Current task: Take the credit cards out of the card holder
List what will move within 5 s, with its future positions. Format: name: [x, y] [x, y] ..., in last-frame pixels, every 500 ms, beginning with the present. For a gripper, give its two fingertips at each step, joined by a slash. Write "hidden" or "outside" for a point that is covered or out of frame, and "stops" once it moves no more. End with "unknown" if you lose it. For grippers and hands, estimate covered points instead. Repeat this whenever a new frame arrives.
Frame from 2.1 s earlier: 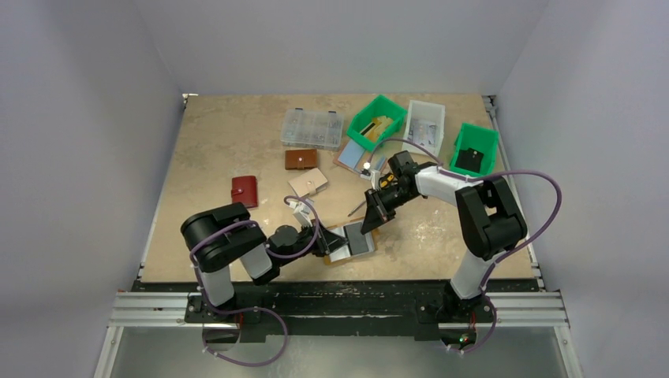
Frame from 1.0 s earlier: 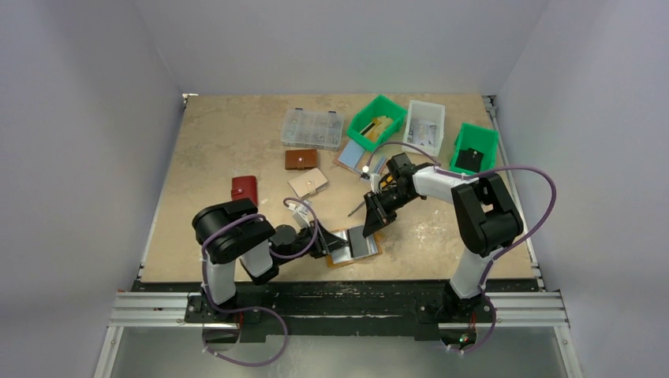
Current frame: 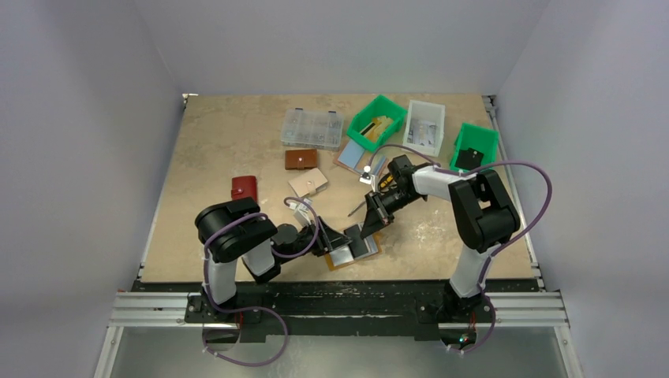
black credit card: [356, 240] [357, 239] [358, 239] [358, 238] [357, 238] [352, 240] [346, 243] [344, 236] [349, 224] [357, 219] [364, 217]
robot's left gripper: [346, 242]/[351, 240] [346, 241]/[350, 239] [350, 241]/[354, 239] [350, 238]/[352, 236] [350, 238]/[350, 238] [344, 241]/[344, 241] [337, 246]/[337, 246] [336, 240]/[336, 240] [340, 223]/[340, 223] [354, 216]/[354, 216] [355, 216]/[356, 217]
robot's right gripper: [361, 236]/[361, 236] [362, 235]/[362, 235] [362, 235]/[362, 235] [362, 233]/[362, 233] [364, 233]/[364, 233] [364, 233]/[364, 233] [364, 233]/[364, 233] [366, 233]/[368, 232] [370, 225]/[371, 208] [369, 217]/[366, 193] [363, 213]/[363, 213]

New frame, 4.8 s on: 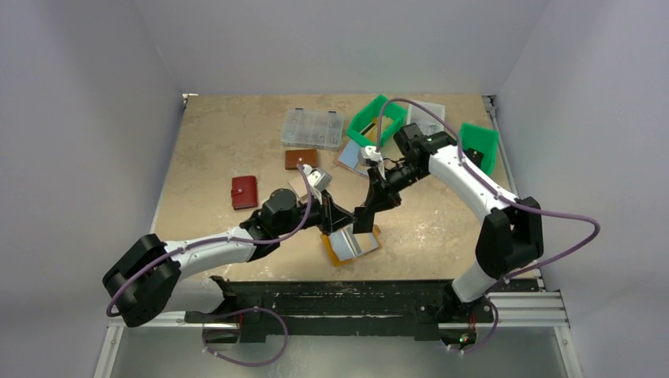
black credit card: [363, 220] [367, 210] [394, 190] [420, 156] [460, 157] [469, 159] [469, 160] [469, 160] [469, 160] hidden [469, 160]
robot's left gripper: [356, 218]/[356, 218] [321, 182]/[343, 189] [310, 180]/[333, 188] [296, 174]/[322, 185] [289, 176]/[315, 186] [289, 176]/[315, 186] [288, 176]/[314, 186] [289, 176]/[315, 187] [292, 177]/[317, 188] [311, 187]/[331, 196] [340, 219]/[354, 222]
robot's right gripper: [363, 213]/[363, 213] [368, 203]/[368, 203] [395, 184]/[395, 184] [418, 145]/[418, 145] [459, 136]/[459, 136] [478, 139]/[478, 139] [474, 139]/[474, 139] [462, 159]/[469, 147] [456, 161]/[462, 153] [411, 194]/[415, 183] [391, 212]/[395, 196]

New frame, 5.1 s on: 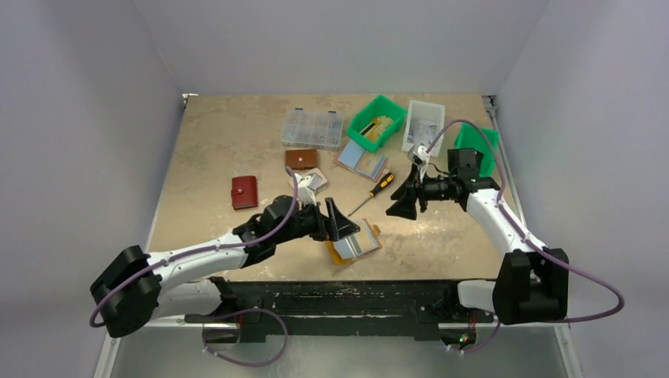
robot's left gripper: [343, 227]/[359, 227] [345, 233]/[359, 231] [344, 235]/[356, 233] [343, 239]/[353, 237] [345, 238]/[354, 236] [344, 239]/[354, 237] [345, 240]/[355, 238] [346, 241]/[358, 239] [346, 242]/[358, 239] [346, 242]/[355, 240] [342, 244]/[349, 242]
robot's right gripper: [386, 212]/[390, 198] [364, 216]/[370, 210] [359, 221]/[364, 218] [357, 226]/[362, 223] [357, 228]/[362, 225] [357, 227]/[363, 224] [356, 230]/[360, 228] stops

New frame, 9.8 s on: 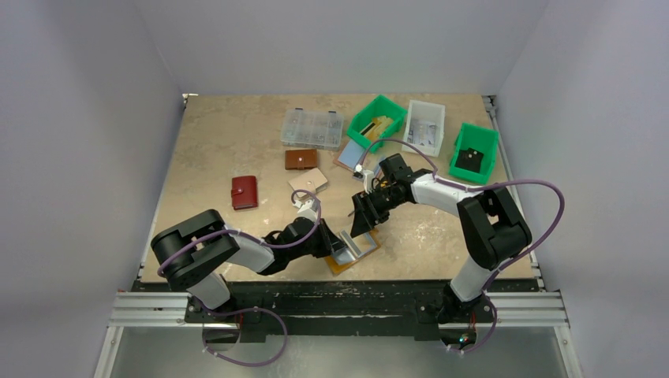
robot's left gripper: [345, 245]/[346, 245] [345, 245]/[346, 245] [346, 246]/[346, 246] [342, 247]/[345, 246] [336, 248]/[341, 246] [336, 248]/[341, 246] [335, 248]/[341, 246] [330, 247]/[341, 242] [330, 249]/[340, 244] [332, 248]/[342, 243] [335, 246]/[341, 243]
robot's right gripper: [352, 235]/[361, 230] [352, 235]/[361, 230] [353, 236]/[358, 233] [348, 245]/[350, 242] [347, 248]/[350, 245] stops

